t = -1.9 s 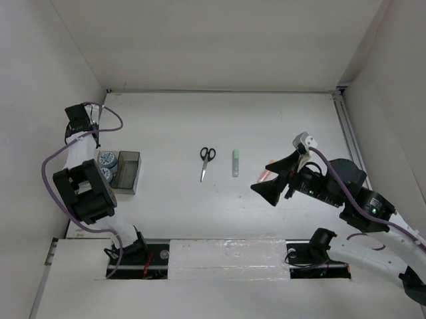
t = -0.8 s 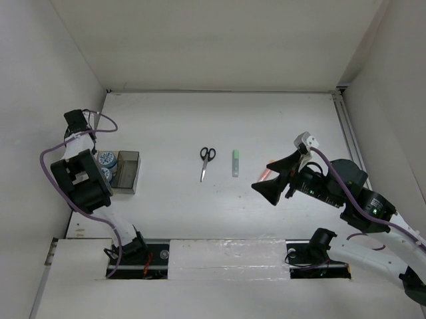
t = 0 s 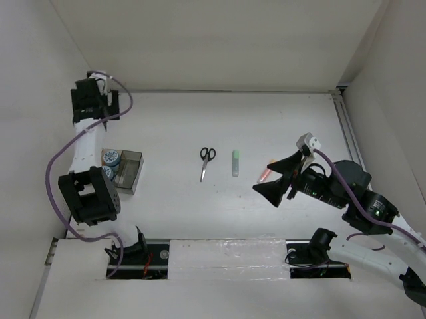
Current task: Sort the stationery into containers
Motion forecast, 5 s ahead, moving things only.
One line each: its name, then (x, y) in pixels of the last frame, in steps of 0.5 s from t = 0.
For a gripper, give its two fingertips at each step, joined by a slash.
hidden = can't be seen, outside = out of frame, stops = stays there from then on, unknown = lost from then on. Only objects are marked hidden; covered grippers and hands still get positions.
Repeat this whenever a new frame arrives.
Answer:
robot's left gripper: (86, 112)/(113, 112) (139, 128)/(164, 125) (150, 123)/(171, 120) (173, 135)/(179, 131) (161, 128)/(171, 126) (132, 139)/(152, 128) (128, 144)/(150, 133) (124, 151)/(145, 138) (130, 149)/(151, 138) (133, 148)/(154, 137) (134, 147)/(155, 137)
robot's right gripper: (253, 185)/(267, 166) (255, 171)/(275, 158) (265, 149)/(291, 145) (267, 138)/(294, 137) (255, 143)/(279, 141) (241, 148)/(264, 146) (239, 148)/(261, 146) (240, 152)/(262, 150) (233, 159)/(255, 157) (227, 163)/(245, 160) (229, 169)/(242, 167)

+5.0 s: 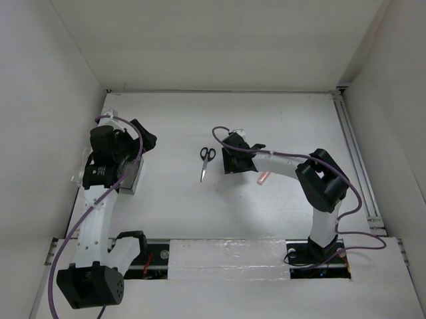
green highlighter: (236, 163) (232, 162) (212, 159) (182, 158) (173, 158) (163, 154) (140, 140) hidden hidden hidden hidden
robot's left gripper: (134, 147)/(155, 137) (134, 147)/(155, 136) (152, 146)/(170, 140) (161, 146)/(176, 141) (165, 144)/(173, 142) (165, 143)/(167, 142) (134, 126)/(137, 125) (117, 113)/(120, 113) (86, 136)/(90, 136) (87, 150)/(91, 150) (87, 149)/(90, 149)
robot's right gripper: (229, 169)/(242, 167) (233, 167)/(239, 166) (210, 162)/(215, 160) (180, 163)/(184, 160) (172, 163)/(175, 160) (165, 169)/(179, 158) (188, 164)/(205, 153) (223, 177)/(241, 165) (235, 192)/(253, 180) (236, 195)/(251, 181) (235, 198)/(250, 184)

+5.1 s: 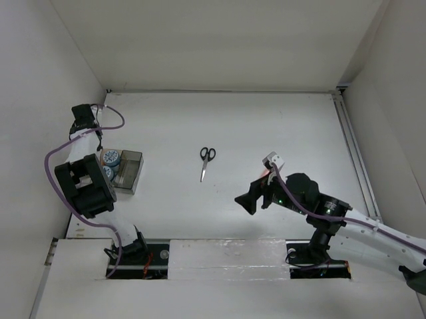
orange highlighter: (267, 172) (267, 172) (267, 172) hidden (267, 172) (267, 172) (267, 172) (263, 169) (237, 160) (192, 157) (174, 156)
robot's left gripper: (86, 149)/(90, 150) (72, 149)/(98, 149) (91, 104)/(119, 99) (99, 127)/(124, 115) (130, 155)/(151, 145) (126, 150)/(149, 142) (127, 150)/(149, 143) (127, 150)/(150, 143) (137, 149)/(158, 141) (154, 143)/(170, 138) (160, 146)/(175, 141)
robot's right gripper: (235, 198)/(250, 184) (236, 197)/(252, 183) (237, 195)/(252, 181) (260, 172)/(283, 174) (259, 166)/(280, 173) (258, 168)/(278, 175) (254, 170)/(270, 177) (260, 171)/(265, 173) (236, 162)/(241, 162) (189, 161)/(194, 160) (172, 160)/(177, 158)

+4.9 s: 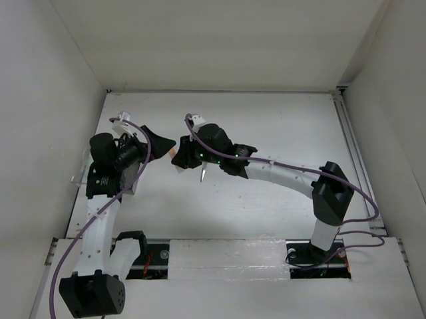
orange highlighter: (174, 157) (171, 152) (167, 152) (139, 136) (124, 129) hidden hidden hidden hidden (93, 171) hidden
robot's left gripper: (159, 145)/(174, 141) (163, 145)/(173, 142) (169, 145)/(171, 144) (133, 129)/(136, 127) (116, 122)/(119, 121) (93, 138)/(97, 139) (77, 157)/(81, 158) (79, 154)/(83, 154) (79, 155)/(88, 156) (67, 138)/(92, 139) (138, 94)/(166, 94)
robot's right gripper: (173, 160)/(178, 159) (169, 156)/(173, 154) (169, 159)/(173, 157) (182, 164)/(193, 158) (224, 159)/(237, 154) (235, 167)/(248, 162) (236, 168)/(247, 163) (237, 169)/(248, 164) stops

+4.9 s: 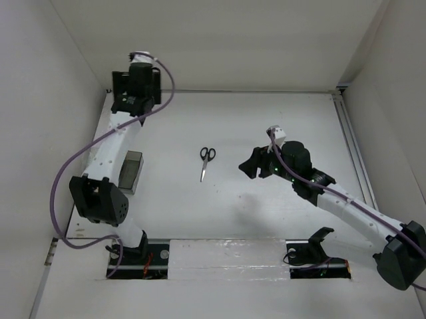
black-handled scissors: (206, 161) (206, 161) (206, 161) (207, 161) (208, 161) (208, 161) (210, 161) (203, 162) (195, 163) (186, 164) (183, 163)
robot's left gripper: (120, 94)/(148, 94) (152, 121)/(176, 118) (151, 142)/(174, 140) (146, 149)/(169, 146) (149, 150)/(172, 147) (150, 150)/(173, 148) (150, 150)/(173, 148) (159, 150)/(181, 151) (174, 152)/(192, 155) (182, 156)/(195, 158) (189, 156)/(190, 156)
robot's right gripper: (239, 167)/(251, 162) (238, 164)/(252, 161) (217, 154)/(230, 152) (213, 152)/(225, 150) (217, 151)/(227, 150) (218, 151)/(222, 151) (221, 151)/(221, 151) (225, 152)/(225, 152) (206, 146)/(206, 146) (195, 146)/(195, 146) (192, 147)/(193, 146)

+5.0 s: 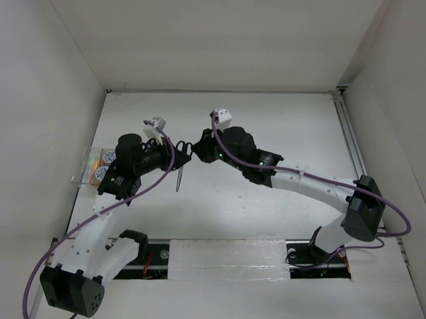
black-handled scissors: (182, 163) (155, 151) (139, 149) hidden hidden hidden hidden (130, 165) (131, 165) stops
robot's left gripper: (188, 155)/(189, 156) (157, 144)/(159, 144) (137, 133)/(139, 134) (126, 158)/(128, 159) (127, 156)/(129, 156) (127, 154)/(129, 154) (127, 157)/(129, 157) (125, 159)/(127, 159) (123, 159)/(127, 159) (118, 155)/(129, 155) (107, 130)/(137, 131)
robot's right gripper: (191, 147)/(194, 146) (206, 152)/(224, 145) (227, 158)/(244, 150) (232, 165)/(248, 157) (233, 168)/(249, 158) (232, 169)/(248, 159) stops

